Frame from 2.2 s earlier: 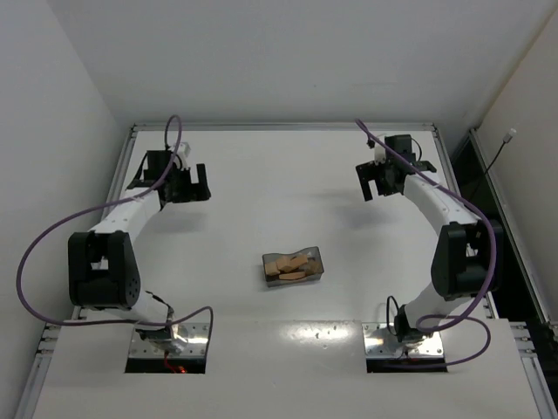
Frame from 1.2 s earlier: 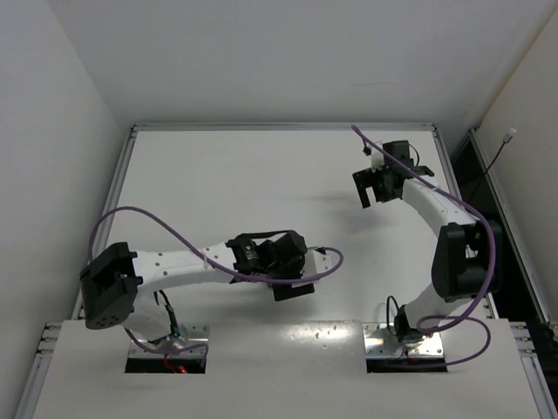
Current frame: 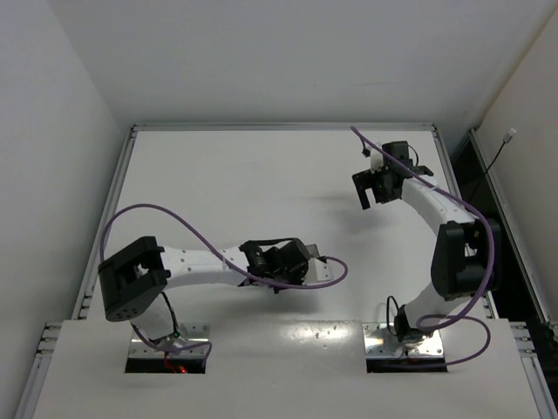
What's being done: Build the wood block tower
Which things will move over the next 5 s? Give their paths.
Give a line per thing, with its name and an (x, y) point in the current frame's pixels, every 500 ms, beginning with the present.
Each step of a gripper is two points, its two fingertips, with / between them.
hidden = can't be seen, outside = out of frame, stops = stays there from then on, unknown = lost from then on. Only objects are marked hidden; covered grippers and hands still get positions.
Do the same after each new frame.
smoky transparent plastic bin: (292, 264) (290, 232) (299, 220) (288, 203) (292, 202) (282, 174) (242, 140) (221, 175) (240, 176) (267, 200) (239, 198)
long flat wood plank: hidden hidden (299, 215) (289, 197) hidden hidden (249, 181) (249, 181) (254, 184) (277, 209) (281, 223)
long flat wood plank: hidden (293, 239) (297, 227) (287, 220) (286, 221) (286, 222) (286, 222) (286, 222) (286, 222) (287, 225) (292, 234)
thick rectangular wood block: hidden (305, 224) (305, 211) (290, 196) (277, 198) (277, 198) (277, 198) (277, 198) (279, 199) (292, 210) (297, 215)
small light wood cube: hidden hidden (296, 215) hidden hidden hidden (251, 193) (251, 193) (253, 196) (264, 219) (269, 234)
small light wood cube: hidden (270, 238) (285, 228) (273, 217) (251, 228) (250, 228) (250, 228) (250, 228) (250, 228) (250, 233) (251, 245)
dark wood arch block: hidden hidden hidden hidden (248, 207) (248, 207) (248, 207) (248, 207) (248, 208) (248, 220) (246, 231)
small dark wood block: hidden hidden hidden hidden hidden hidden (262, 189) (262, 189) (263, 192) (276, 216) (282, 230)
robot's left gripper: (290, 281)/(290, 281) (293, 228)/(293, 228) (299, 219)/(299, 219) (282, 197)/(282, 197) (292, 193)/(292, 193) (298, 177)/(298, 177) (249, 141)/(249, 141) (229, 178)/(229, 178) (247, 181)/(247, 181) (272, 212)/(272, 212) (280, 245)/(280, 245)
robot's right gripper: (363, 204)/(389, 194) (362, 207)/(388, 198) (368, 212)/(394, 205) (369, 212)/(395, 206) (368, 212)/(395, 206) (368, 214)/(394, 208) (365, 215)/(390, 209) stops

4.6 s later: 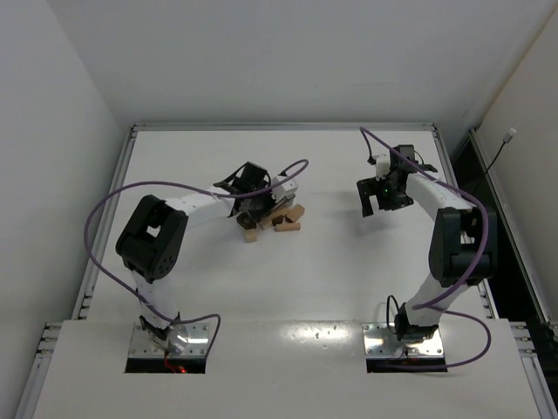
smoky transparent plastic bin: (268, 203) (234, 197) (201, 191) (171, 184) (163, 176) (155, 167) stops
long flat wood plank: (278, 214) (281, 225) (285, 235) (288, 244) stops
long flat wood plank: (288, 227) (292, 235) (297, 242) (301, 249) stops
thick rectangular wood block: (295, 213) (298, 216) (301, 218) stops
small light wood cube: (266, 223) (270, 236) (274, 249) (277, 260) stops
small light wood cube: (250, 236) (251, 246) (253, 257) (254, 266) stops
dark wood arch block: (247, 223) (246, 232) (245, 241) (244, 249) stops
small dark wood block: (278, 221) (282, 232) (287, 242) (290, 251) stops
robot's left gripper: (271, 215)/(271, 215) (281, 246)/(281, 246) (250, 188)/(250, 188) (176, 178)/(176, 178) (162, 159)/(162, 159) (158, 167)/(176, 170) (187, 127)/(215, 132) (191, 179)/(220, 180) (190, 179)/(219, 179) stops
robot's right gripper: (363, 215)/(389, 208) (363, 215)/(388, 209) (362, 215)/(387, 208) (361, 215)/(386, 209) (360, 216)/(384, 210) (359, 217)/(383, 211) (338, 217)/(360, 206) (291, 242)/(306, 224) (278, 244)/(291, 226) (284, 256)/(294, 238) (288, 253)/(295, 237)

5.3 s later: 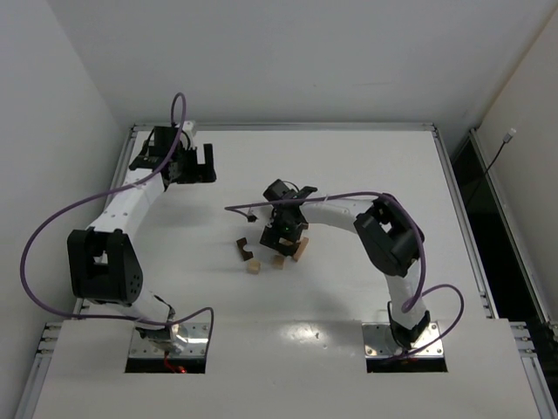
long flat wood plank: (287, 243) (286, 244) (280, 210) (299, 210) (319, 214) (300, 211) (296, 212) (293, 213) stops
long flat wood plank: (301, 249) (328, 265) (334, 268) stops
thick rectangular wood block: (303, 219) (303, 219) (303, 219) (315, 222) (338, 229) (338, 229) (338, 229) (338, 229) (338, 229) (338, 229) hidden
small dark wood block: (290, 251) (304, 286) (309, 306) stops
robot's right gripper: (284, 254)/(291, 233) (284, 248)/(284, 245) (278, 212)/(280, 211) (309, 218)/(313, 217) (319, 213)/(323, 213) (298, 214)/(302, 214) (291, 212)/(295, 212) (291, 213)/(295, 213) (279, 215)/(297, 215) (289, 213)/(309, 205) (322, 258)/(338, 249)

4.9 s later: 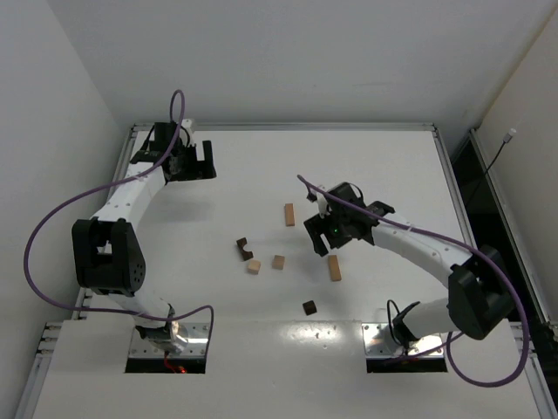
long flat wood plank: (334, 268) (334, 268) (334, 268) (333, 266) (322, 249) (310, 230) (303, 219) stops
robot's left gripper: (189, 176)/(216, 174) (188, 177)/(216, 175) (188, 175)/(216, 174) (186, 176)/(214, 174) (186, 176)/(214, 174) (186, 176)/(214, 174) (186, 176)/(214, 174) (185, 177)/(213, 174) (186, 177)/(214, 174) (187, 177)/(214, 174) (235, 201)/(247, 203)
robot's right gripper: (315, 249)/(332, 239) (332, 269)/(346, 265) (328, 272)/(339, 269) (329, 266)/(333, 265) (305, 221)/(309, 220) (303, 223)/(307, 223) (299, 216)/(303, 216) (298, 215)/(302, 215) (296, 214)/(302, 214) (305, 206)/(314, 207) (322, 203)/(322, 203)

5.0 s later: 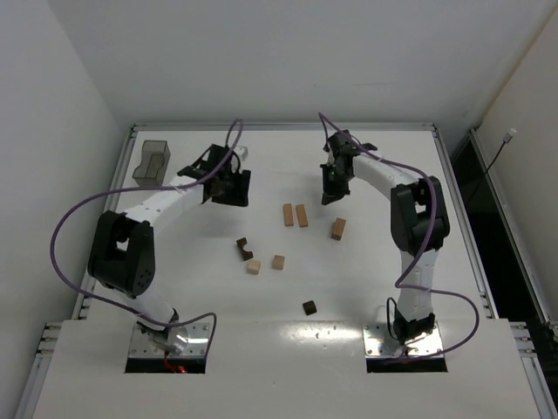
robot's left gripper: (235, 201)/(247, 203) (259, 215)/(263, 215) (267, 214)/(276, 215) (266, 211)/(280, 212) (270, 212)/(285, 214) (265, 211)/(287, 214) (261, 211)/(285, 214) (260, 213)/(284, 215) (260, 216)/(284, 219) (260, 217)/(284, 220) (235, 214)/(259, 213)
robot's right gripper: (322, 203)/(322, 203) (314, 218)/(314, 218) (312, 220)/(313, 220) (308, 220)/(311, 220) (305, 220)/(309, 220) (303, 221)/(310, 221) (303, 220)/(313, 220) (303, 220)/(313, 220) (303, 219)/(314, 219) (304, 219)/(315, 219) (318, 218)/(330, 219)

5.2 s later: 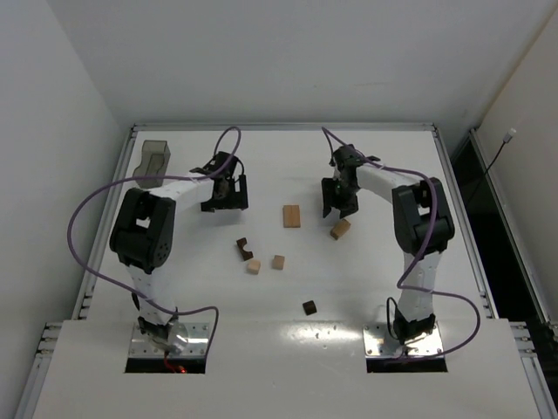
small light wood cube: (278, 262) (278, 262) (278, 262) (278, 262) (278, 262) (278, 261) (282, 246) (287, 211) (290, 205) (293, 208) (295, 209)
robot's left gripper: (219, 210)/(243, 209) (220, 206)/(246, 207) (209, 211)/(235, 213) (193, 208)/(219, 206) (193, 208)/(219, 206) (193, 209)/(219, 206) (193, 208)/(219, 205) (187, 210)/(214, 205) stops
robot's right gripper: (324, 216)/(336, 217) (313, 216)/(327, 208) (286, 271)/(289, 250) (277, 266)/(281, 248) (275, 266)/(278, 249) (276, 262)/(277, 258) (276, 252)/(278, 247) (286, 216)/(291, 215) (286, 204)/(291, 203) (291, 207)/(296, 206) (291, 208)/(296, 207)

